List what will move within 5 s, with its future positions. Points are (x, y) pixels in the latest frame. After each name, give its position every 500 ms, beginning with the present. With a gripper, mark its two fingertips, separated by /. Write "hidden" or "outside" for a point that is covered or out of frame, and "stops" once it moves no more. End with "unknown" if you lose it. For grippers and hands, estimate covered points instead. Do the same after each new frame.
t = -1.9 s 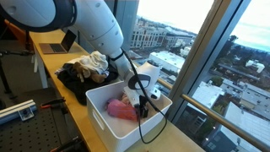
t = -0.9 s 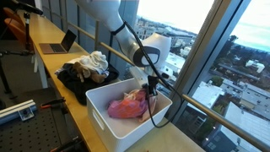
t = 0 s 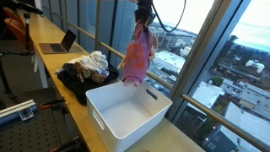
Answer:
pink and orange shirt: (138, 55) (118, 40) (102, 35) (91, 44) (85, 49) (83, 51) (83, 54) stops
peach garment: (140, 51) (118, 37) (100, 33) (90, 42) (83, 49) (83, 54) (83, 57) stops
gripper: (146, 33)/(145, 32) (119, 11)/(119, 11) (101, 14)/(101, 13) (83, 28)/(82, 28) (78, 36)/(76, 35) (87, 34)/(79, 32) (113, 38)/(103, 35) (122, 50)/(113, 46) (130, 63)/(121, 58) (136, 70)/(128, 63) (139, 66)/(130, 58)

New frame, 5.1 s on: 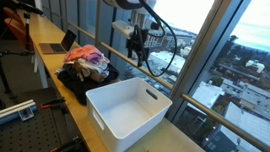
pink and orange shirt: (83, 54) (83, 54) (83, 54) (83, 54) (83, 54) (83, 55) (80, 58) (80, 59) (80, 60) (84, 58) (89, 56)
peach garment: (83, 57) (83, 57) (83, 57) (83, 57) (83, 57) (82, 58) (80, 61) (80, 62) (80, 62) (83, 61) (87, 60)
gripper: (139, 67)/(130, 59) (138, 68)/(129, 60) (138, 68)/(129, 60) (133, 68)/(124, 61) (111, 57)/(103, 53) (99, 58)/(93, 54) (96, 66)/(90, 63) (95, 71)/(90, 68) (93, 70)/(91, 69) (96, 67)/(96, 67) (101, 64)/(101, 64)

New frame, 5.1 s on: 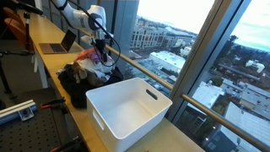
pink and orange shirt: (90, 56) (97, 52) (104, 47) (116, 41) (128, 34) (140, 28) (147, 28) (142, 48) (138, 67) (138, 80) (134, 99)
peach garment: (88, 60) (94, 59) (102, 59) (116, 63) (126, 64) (137, 65) (143, 68) (138, 80) (134, 91) (137, 98) (140, 104)
cream cloth: (98, 65) (106, 62) (115, 58) (129, 51) (143, 44) (158, 38) (166, 38) (157, 59) (149, 79) (151, 90) (152, 99)
gripper: (102, 63)/(102, 63) (110, 59)/(110, 59) (117, 54)/(117, 54) (135, 45)/(135, 45) (163, 16)/(162, 15) (178, 5)/(178, 5) (167, 37)/(167, 37) (154, 61)/(154, 61) (153, 72)/(153, 72) (159, 82)/(158, 82) (157, 85)/(154, 82)

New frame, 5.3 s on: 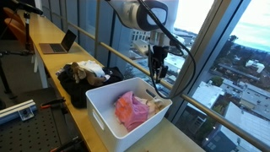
white towel: (89, 68) (89, 68) (89, 68) (89, 69) (89, 69) (90, 71) (92, 73) (92, 73) (94, 72) (96, 69) (98, 65)
dark navy garment: (79, 73) (79, 73) (79, 73) (79, 73) (79, 74) (80, 75) (81, 76) (82, 76) (83, 74) (85, 72) (88, 69)
purple patterned garment: (83, 75) (83, 75) (83, 75) (83, 75) (83, 75) (83, 76) (84, 76) (84, 76) (85, 76) (87, 75) (89, 74)
gripper: (158, 83)/(152, 77) (141, 70)/(134, 63) (114, 68)/(108, 63) (98, 67)/(93, 62) (89, 69)/(84, 65) (89, 79)/(84, 75) (89, 83)/(85, 79) (88, 82)/(87, 81) (89, 80)/(89, 80) (92, 76)/(92, 76) (96, 68)/(96, 68)

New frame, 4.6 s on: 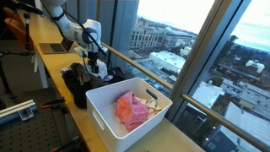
pink and orange shirt: (131, 111) (131, 111) (131, 111) (131, 111) (131, 111) (131, 111) (131, 112) (132, 113) (132, 115) (132, 116) (131, 117)
white towel: (96, 68) (99, 64) (109, 52) (120, 38) (132, 24) (153, 5) (155, 13) (150, 42) (143, 74) (148, 81) (143, 100)
dark navy garment: (86, 72) (88, 68) (101, 58) (114, 47) (128, 35) (144, 14) (148, 25) (143, 52) (136, 81) (139, 88) (135, 110)
purple patterned garment: (88, 75) (90, 74) (100, 70) (111, 67) (122, 63) (135, 55) (137, 67) (134, 84) (130, 103) (130, 105) (125, 111)
brown plush toy: (89, 78) (91, 75) (93, 77) (96, 80) (99, 82) stops
gripper: (93, 75)/(93, 75) (97, 67)/(97, 67) (106, 56)/(106, 56) (124, 37)/(124, 37) (135, 22)/(135, 22) outside (156, 5)/(156, 5) (153, 39)/(153, 39) (145, 70)/(145, 70) (152, 75)/(150, 74) (161, 68)/(153, 64)

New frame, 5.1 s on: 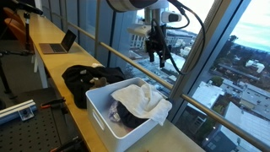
brown plush toy: (99, 83) (99, 83) (99, 83) (99, 83) (99, 83) (99, 83) (99, 83) (98, 83) (97, 82) (100, 76) (103, 72)
gripper: (162, 67)/(153, 62) (152, 63)/(141, 58) (130, 65)/(122, 59) (129, 64)/(121, 58) (127, 65)/(120, 60) (122, 73)/(115, 67) (115, 81)/(109, 74) (105, 84)/(101, 77) (101, 85)/(99, 82) (100, 78)/(99, 77) (109, 57)/(108, 56)

